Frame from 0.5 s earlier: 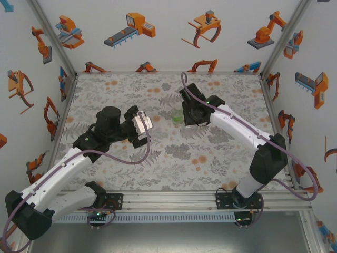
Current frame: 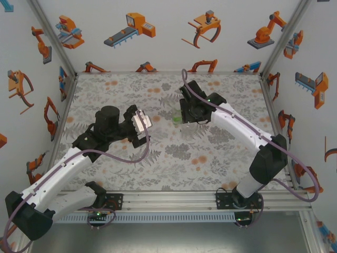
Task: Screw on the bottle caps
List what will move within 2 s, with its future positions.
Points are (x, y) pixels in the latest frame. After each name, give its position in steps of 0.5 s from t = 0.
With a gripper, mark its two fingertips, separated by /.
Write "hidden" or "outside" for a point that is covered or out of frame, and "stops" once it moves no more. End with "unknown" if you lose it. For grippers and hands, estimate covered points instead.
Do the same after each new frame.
robot's left gripper: (147, 114)/(155, 133) (142, 108)/(153, 127) (118, 109)/(136, 116) (96, 121)/(114, 121) (99, 120)/(116, 120)
robot's right gripper: (184, 112)/(193, 110) (197, 98)/(219, 96) (233, 120)/(254, 121) (230, 123)/(249, 125) (230, 119)/(248, 122)

